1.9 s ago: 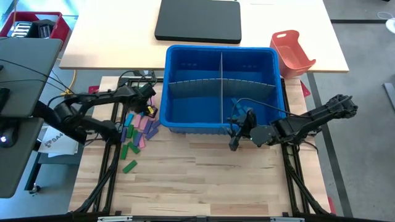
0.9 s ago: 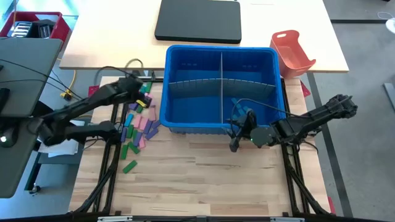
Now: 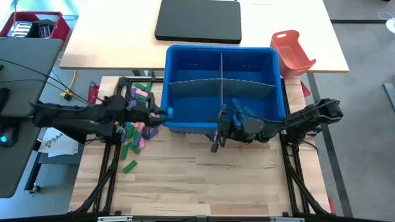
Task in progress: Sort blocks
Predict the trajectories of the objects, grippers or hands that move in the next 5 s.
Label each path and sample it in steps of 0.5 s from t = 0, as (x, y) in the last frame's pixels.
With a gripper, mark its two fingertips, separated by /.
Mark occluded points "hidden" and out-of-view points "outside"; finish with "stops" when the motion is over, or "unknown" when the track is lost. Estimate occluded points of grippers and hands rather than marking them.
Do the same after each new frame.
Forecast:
teal block: (170, 113) (187, 119) (192, 121) (193, 122) (194, 123) (203, 108) hidden hidden hidden (236, 119) (236, 119)
robot's left gripper: (172, 114)/(172, 119) (190, 121)/(190, 126) (195, 123)/(194, 128) (194, 124)/(194, 129) (195, 126)/(195, 130) (193, 121)/(193, 130) (185, 117)/(186, 125) stops
robot's right gripper: (195, 127)/(197, 118) (193, 128)/(194, 114) (193, 128)/(194, 114) (188, 131)/(189, 118) (185, 126)/(186, 119) (197, 109)/(199, 104) (233, 94)/(237, 91) (236, 111)/(239, 110) (239, 117)/(242, 117) (236, 113)/(243, 110) (237, 102)/(243, 97)

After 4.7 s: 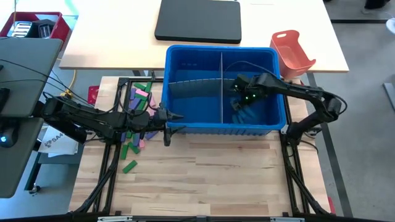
teal block: hidden hidden hidden (129, 120) (129, 120) (129, 120) (129, 118) (137, 98) (155, 83) (182, 103) (197, 109)
robot's left gripper: (184, 117)/(186, 126) (183, 119)/(184, 127) (152, 97)/(157, 104) (131, 107)/(138, 111) (126, 113)/(133, 117) (127, 116)/(132, 119) (130, 117)/(132, 119) (137, 93)/(139, 93) (155, 84)/(155, 86) (187, 100)/(188, 102) (200, 108)/(201, 111)
robot's right gripper: (238, 105)/(245, 101) (235, 108)/(240, 101) (221, 129)/(225, 119) (221, 132)/(224, 122) (221, 132)/(224, 122) (221, 132)/(224, 122) (221, 134)/(224, 124) (217, 131)/(221, 122) (195, 137)/(197, 126) (193, 118)/(199, 108) (196, 114)/(203, 104)

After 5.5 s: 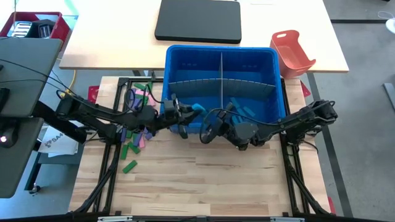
teal block: (199, 110) (242, 85) (265, 75) (245, 94) (239, 101) (237, 106) hidden (238, 110) stops
robot's left gripper: (200, 107)/(202, 111) (184, 108)/(186, 114) (183, 113)/(186, 119) (183, 113)/(186, 119) (183, 113)/(186, 119) (182, 114)/(185, 120) (182, 115)/(184, 121) (179, 122)/(181, 128) (172, 130)/(174, 135) (175, 123)/(176, 129) (159, 136)/(160, 142)
robot's right gripper: (200, 110)/(203, 106) (244, 85)/(249, 82) (269, 74)/(274, 71) (240, 103)/(243, 98) (243, 102)/(246, 99) (240, 110)/(242, 107) (240, 115)/(243, 113) (239, 114)/(243, 111) (236, 102)/(241, 98) (229, 118)/(231, 111) (214, 139)/(216, 131)

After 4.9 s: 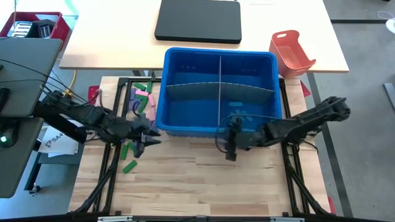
purple block: (152, 134) (152, 134) (152, 134) (153, 135) (162, 143) (170, 150) (181, 142) (197, 108) (200, 105) hidden hidden
robot's left gripper: (161, 136)/(161, 142) (159, 138)/(160, 144) (147, 131)/(151, 135) (150, 133)/(154, 137) (150, 134)/(153, 136) (158, 147)/(159, 150) (181, 128)/(182, 132) (195, 101)/(197, 104) (195, 101)/(197, 103) (194, 108)/(197, 111) (193, 108)/(197, 112)
robot's right gripper: (215, 141)/(217, 133) (216, 134)/(218, 127) (212, 146)/(213, 137) (212, 146)/(213, 137) (212, 146)/(213, 138) (207, 148)/(208, 139) (214, 151)/(214, 142) (222, 152)/(224, 143) stops

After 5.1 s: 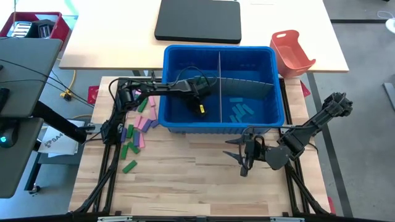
purple block: (156, 123) (156, 123) (156, 123) (156, 123) (156, 123) (156, 123) (156, 123) (156, 123) (156, 123) (151, 117) (156, 104)
robot's left gripper: (193, 108)/(197, 112) (197, 98)/(201, 103) (178, 97)/(181, 105) (157, 127)/(160, 135) (157, 140)/(160, 147) (154, 125)/(157, 131) (154, 120)/(157, 125) (154, 121)/(158, 126) (155, 125)/(158, 128) (144, 121)/(146, 123) (146, 97)/(149, 100)

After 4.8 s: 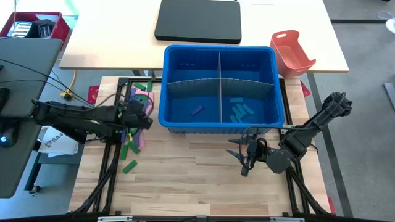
purple block: (146, 109) (170, 96) hidden hidden hidden (193, 106) stops
robot's left gripper: (142, 107)/(145, 109) (168, 96)/(170, 99) (189, 96)/(191, 100) (190, 102)/(192, 105) (192, 106)/(195, 110) (196, 95)/(199, 100) (182, 114)/(181, 124) (158, 153)/(160, 161) (133, 143)/(140, 147) (136, 136)/(143, 138) (136, 136)/(143, 138)

